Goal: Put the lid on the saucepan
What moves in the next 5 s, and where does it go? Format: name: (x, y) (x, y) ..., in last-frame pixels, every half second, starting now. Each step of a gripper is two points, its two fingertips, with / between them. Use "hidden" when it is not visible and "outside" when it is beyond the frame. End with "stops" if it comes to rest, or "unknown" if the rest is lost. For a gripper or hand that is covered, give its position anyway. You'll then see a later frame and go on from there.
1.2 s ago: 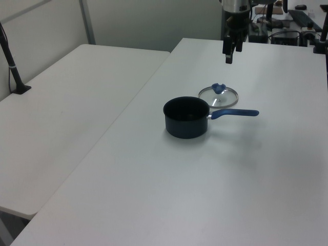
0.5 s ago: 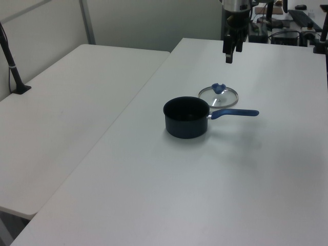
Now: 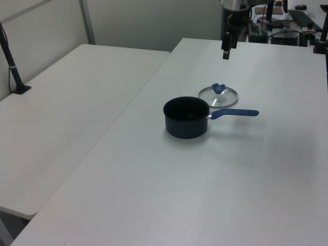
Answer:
glass lid with blue knob: (218, 96) (218, 96) (218, 96) (218, 96) (218, 95) (217, 78) (203, 86) (189, 101) (184, 107) stops
robot gripper: (225, 58)/(234, 48) (220, 71)/(227, 61) (218, 85)/(223, 74) (218, 92)/(222, 82) (216, 92)/(220, 87) (215, 74)/(218, 69) (201, 82)/(205, 76) (187, 96)/(191, 90) (180, 102)/(186, 92) (185, 84)/(194, 73) (213, 62)/(221, 50)

